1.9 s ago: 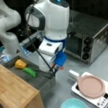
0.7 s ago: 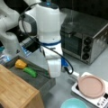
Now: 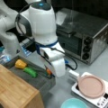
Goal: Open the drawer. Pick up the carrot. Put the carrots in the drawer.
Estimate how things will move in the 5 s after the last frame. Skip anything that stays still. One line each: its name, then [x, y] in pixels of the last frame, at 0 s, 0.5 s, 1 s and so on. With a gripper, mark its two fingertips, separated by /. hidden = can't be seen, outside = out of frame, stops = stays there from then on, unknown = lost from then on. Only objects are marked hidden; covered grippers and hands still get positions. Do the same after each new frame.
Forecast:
orange carrot: [50, 70] [51, 73] [50, 74] [48, 74] [45, 73] [43, 71] [38, 68] [38, 68] [36, 69] [34, 70] [40, 74]
gripper: [53, 76]/[49, 72] [54, 78]/[49, 74] [53, 79]/[48, 76] [50, 78]/[45, 75] [47, 77]/[42, 74] [45, 76]/[40, 73] [41, 72]/[36, 69] [40, 72]/[35, 69] [38, 73]/[33, 70] [36, 74]/[32, 71] [36, 74]/[31, 71]

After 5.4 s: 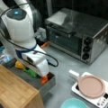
gripper: [38, 76]/[29, 70] [39, 77]/[28, 69] [37, 76]/[28, 67] [35, 73]/[29, 62] [32, 68]/[31, 57] [33, 65]/[37, 54] [38, 60]/[45, 50] [42, 59]/[50, 50] [44, 59]/[53, 50] [45, 58]/[55, 50] [43, 59]/[53, 51]

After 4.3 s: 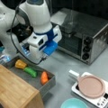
orange carrot: [44, 78] [44, 78] [44, 78] [44, 78] [44, 78] [44, 78] [44, 78] [43, 79] [41, 80] [40, 81] [38, 83]
gray fabric drawer: [30, 77] [30, 77] [30, 77] [30, 77] [30, 77] [30, 77] [30, 77] [29, 78] [28, 79] [26, 80] [24, 82]
yellow bell pepper: [21, 64] [21, 64] [21, 64] [21, 64] [21, 64] [21, 64] [20, 64] [19, 65] [18, 66] [16, 67] [14, 68]
green vegetable: [31, 72] [31, 72] [31, 72] [31, 72] [31, 72] [31, 72] [30, 72] [30, 73] [28, 74] [27, 75] [25, 76]
gripper: [45, 59]/[54, 50] [44, 59]/[53, 51] [42, 60]/[52, 52] [41, 62]/[51, 53] [40, 63]/[50, 55] [39, 64]/[49, 56] [38, 65]/[48, 57] [36, 67]/[46, 59] [35, 68]/[45, 59] [33, 68]/[44, 59] [30, 69]/[41, 61]

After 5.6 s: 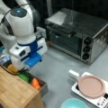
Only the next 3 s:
orange carrot: [36, 84] [34, 86] stops
gray fabric drawer: [22, 84] [20, 85] stops
gripper: [28, 70]/[39, 62] [26, 71]/[38, 63] [27, 71]/[38, 63] [30, 70]/[41, 61] [33, 66]/[43, 58] [40, 57]/[51, 48] [45, 56]/[56, 47]

